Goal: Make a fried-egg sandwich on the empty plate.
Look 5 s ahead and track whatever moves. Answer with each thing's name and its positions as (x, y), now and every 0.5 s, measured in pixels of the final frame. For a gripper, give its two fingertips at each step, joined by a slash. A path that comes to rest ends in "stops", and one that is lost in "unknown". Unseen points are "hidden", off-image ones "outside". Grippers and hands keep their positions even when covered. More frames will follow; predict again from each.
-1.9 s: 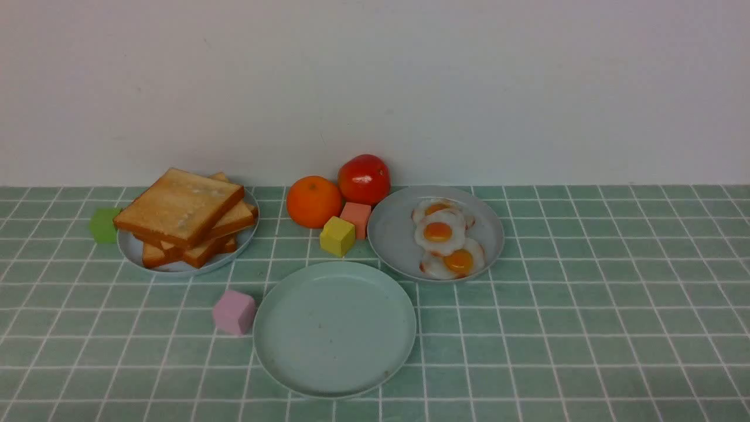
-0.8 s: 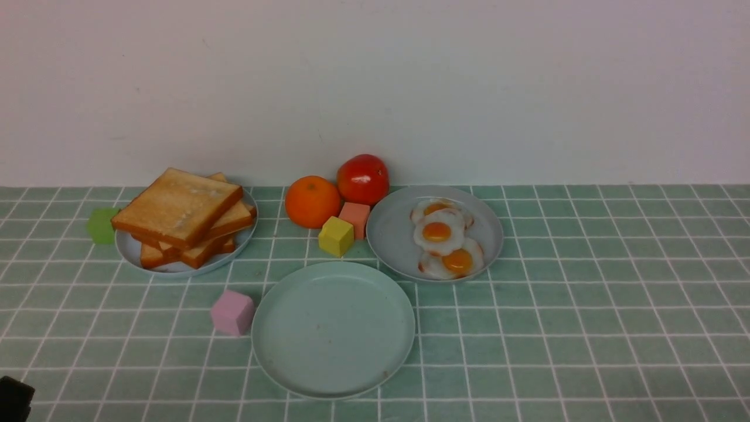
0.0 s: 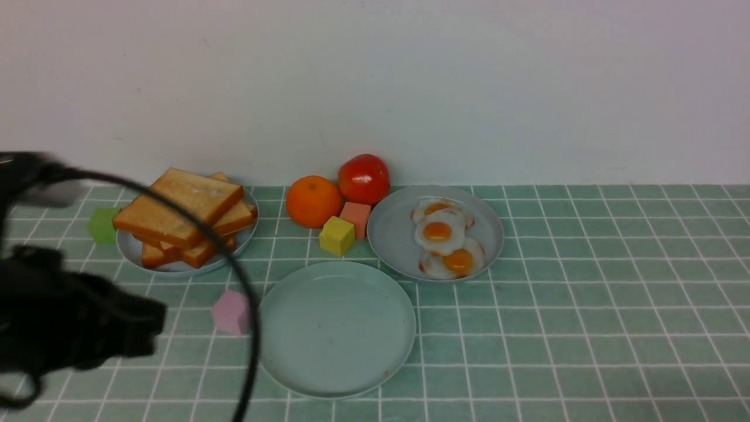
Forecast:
toast slice: (178, 207) (178, 207) (178, 207) (178, 207) (176, 210) (198, 229) (268, 282) (333, 334) stops
robot's left gripper: (154, 319)/(154, 319) (185, 288)/(185, 288) (224, 220)/(224, 220) (197, 195)/(226, 205) (204, 214)/(216, 219) (248, 195)/(256, 200) (356, 322)/(362, 330) (351, 337)/(363, 354) (337, 273)/(362, 288) (225, 245)/(225, 245) (180, 265)/(180, 265)
robot's right gripper: outside outside outside outside outside outside outside outside (659, 339)/(695, 330) (509, 257)/(539, 258) (454, 221)/(477, 229)

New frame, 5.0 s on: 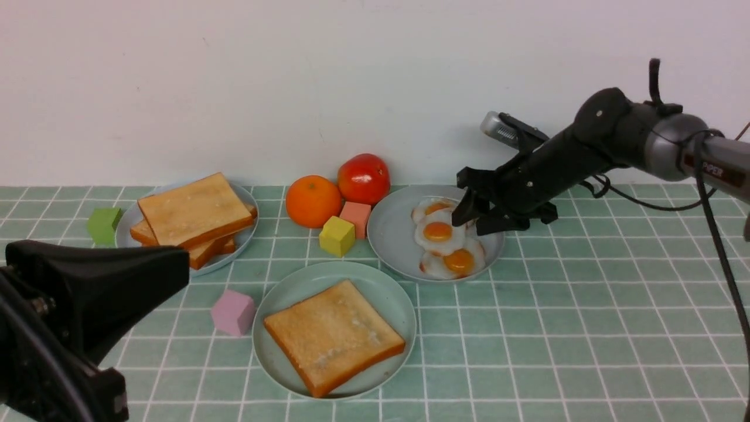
fried egg: (439, 231) (439, 231) (437, 231) (443, 204) (384, 262) (332, 318) (332, 330) stops
toast slice: (196, 213) (196, 213) (196, 213) (196, 213) (196, 213) (196, 213) (196, 213) (196, 213) (196, 213) (196, 215) (217, 211)
robot's left gripper: (179, 266)/(179, 266) (180, 266)/(180, 266) (180, 266)/(180, 266) (178, 271)/(178, 271) (152, 312)/(152, 312) (142, 319)/(143, 319) (142, 318)/(144, 319) (204, 347)/(204, 347) (185, 226)/(185, 226) (177, 232)/(194, 248) (185, 240)/(189, 244)
robot's right gripper: (453, 219)/(476, 227) (446, 218)/(467, 228) (446, 220)/(462, 227) (450, 208)/(456, 211) (403, 225)/(410, 227) (336, 291)/(343, 294) (341, 313)/(362, 318) (458, 226)/(471, 224) (627, 246)/(629, 245) (705, 301)/(707, 300) (693, 300)/(696, 298)

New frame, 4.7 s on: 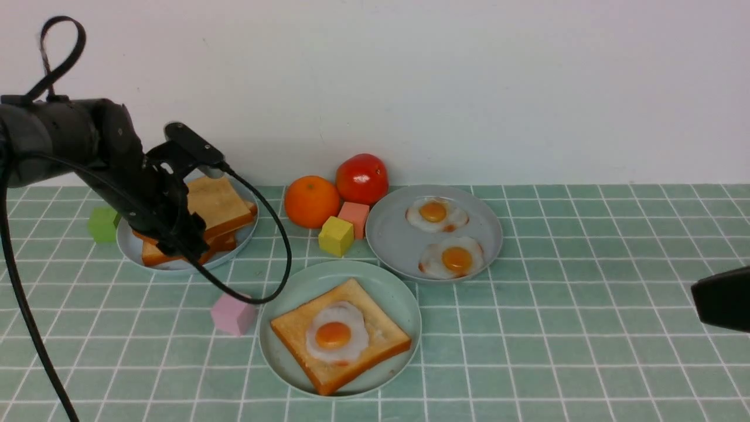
toast slice: (197, 216) (230, 207) (262, 199) (346, 308) stops
robot's left gripper: (178, 235)/(198, 253) (183, 238)/(185, 239) (250, 227)/(252, 229) (336, 334)/(338, 336) (334, 341)/(339, 347) (330, 332)/(357, 360) (305, 217)/(305, 218) (123, 392)/(123, 392) (110, 411)/(110, 411) stops
robot's right gripper: (701, 301)/(705, 299) (694, 311)/(697, 309) (695, 317)/(699, 315) (703, 329)/(709, 326) (705, 330)/(710, 327) (705, 330)/(711, 326) outside outside outside outside outside

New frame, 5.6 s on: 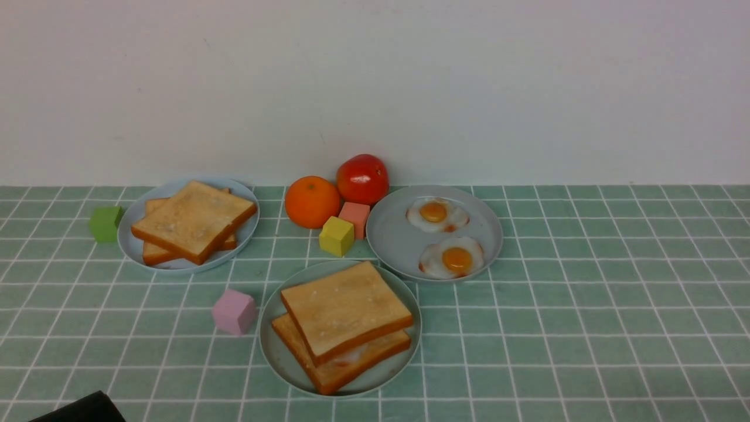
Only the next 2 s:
robot's left gripper: (112, 414)/(113, 415) (99, 397)/(100, 399) outside outside outside

